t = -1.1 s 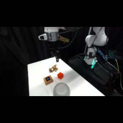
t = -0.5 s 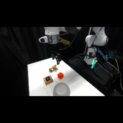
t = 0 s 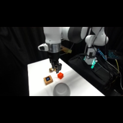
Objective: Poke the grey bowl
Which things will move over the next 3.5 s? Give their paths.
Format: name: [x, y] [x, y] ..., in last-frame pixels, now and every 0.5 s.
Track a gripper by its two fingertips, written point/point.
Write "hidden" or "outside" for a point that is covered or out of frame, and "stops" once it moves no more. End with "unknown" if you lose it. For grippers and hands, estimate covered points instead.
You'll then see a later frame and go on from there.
black robot gripper: [54, 69]/[57, 73] [55, 73]/[56, 75] [58, 80]/[59, 81] [60, 85]/[61, 86] [62, 89]/[62, 90] [61, 88]/[62, 89] [59, 82]/[61, 84] [56, 73]/[61, 80]

